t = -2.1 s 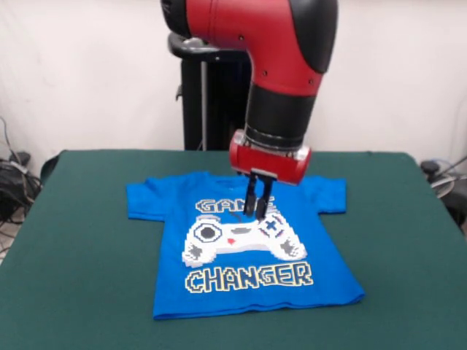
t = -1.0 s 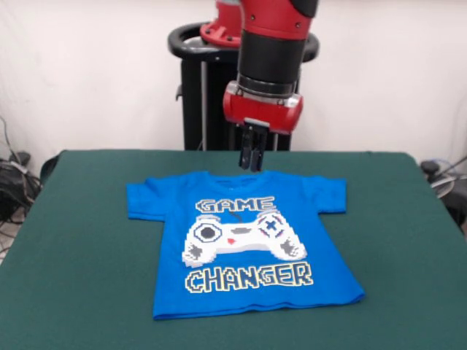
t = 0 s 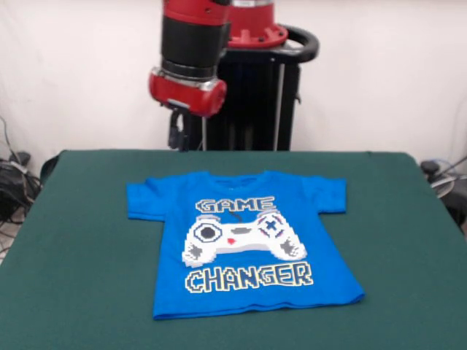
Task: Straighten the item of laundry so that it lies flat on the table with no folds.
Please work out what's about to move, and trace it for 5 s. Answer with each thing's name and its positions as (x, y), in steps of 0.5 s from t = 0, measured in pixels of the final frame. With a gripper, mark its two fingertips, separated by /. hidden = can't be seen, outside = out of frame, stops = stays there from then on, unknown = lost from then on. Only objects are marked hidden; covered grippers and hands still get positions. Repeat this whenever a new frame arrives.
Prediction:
gripper: (195, 149)/(195, 149) (162, 162)/(162, 162) (173, 180)/(173, 180) (180, 186)/(180, 186) (173, 188)/(173, 188) (167, 195)/(167, 195) (177, 204)/(177, 204) (172, 201)/(172, 201) (165, 198)/(165, 198) (149, 190)/(149, 190) (146, 190)/(146, 190)

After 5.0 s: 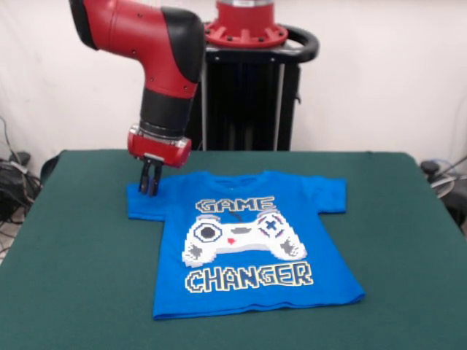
gripper: (150, 192)/(150, 192) (161, 195)/(161, 195) (153, 192)/(153, 192) (139, 190)/(139, 190) (134, 188)/(134, 188) (131, 186)/(131, 186) (138, 189)/(138, 189) (147, 193)/(147, 193) (155, 196)/(155, 196) (148, 195)/(148, 195) (147, 197)/(147, 197)

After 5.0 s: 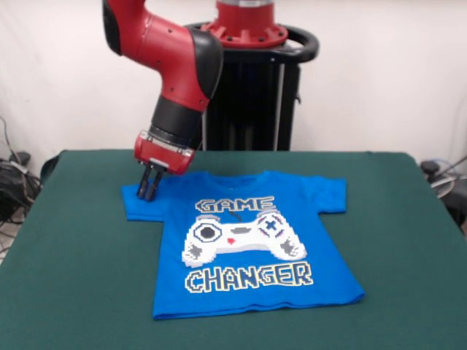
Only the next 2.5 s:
gripper: (147, 197)/(147, 197) (144, 197)/(144, 197) (140, 196)/(140, 196) (131, 177)/(131, 177) (115, 153)/(115, 153) (127, 140)/(127, 140)

